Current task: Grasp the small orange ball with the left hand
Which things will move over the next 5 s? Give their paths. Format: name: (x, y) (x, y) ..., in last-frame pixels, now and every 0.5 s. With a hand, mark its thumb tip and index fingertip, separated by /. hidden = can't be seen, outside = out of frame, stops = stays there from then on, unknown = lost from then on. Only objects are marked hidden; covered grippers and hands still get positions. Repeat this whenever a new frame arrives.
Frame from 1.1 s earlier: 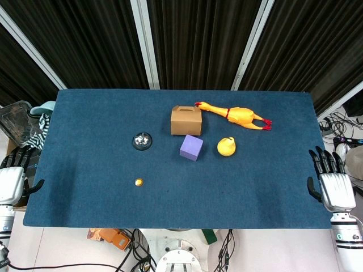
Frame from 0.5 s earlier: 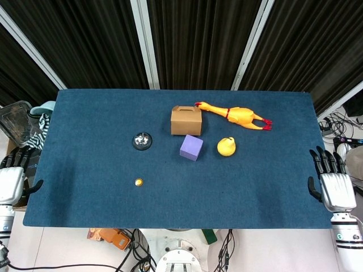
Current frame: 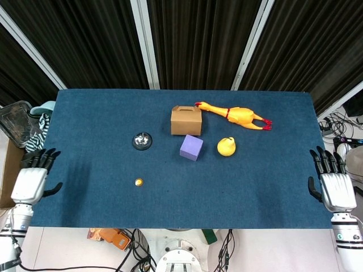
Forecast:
small orange ball: (139, 182) (139, 182) (139, 182) (139, 182) (139, 182) (139, 182) (139, 182) (139, 182) (134, 173) (126, 153) (122, 141)
left robot hand: (61, 184)/(60, 152) (104, 184)/(109, 160) (119, 186)/(123, 172) (128, 192)/(135, 178) (137, 189)/(142, 176) (138, 188)/(143, 176) (139, 186)/(142, 178) (140, 185)/(141, 178) (133, 176)/(136, 169) (124, 158)/(129, 149) (121, 145)/(125, 136)

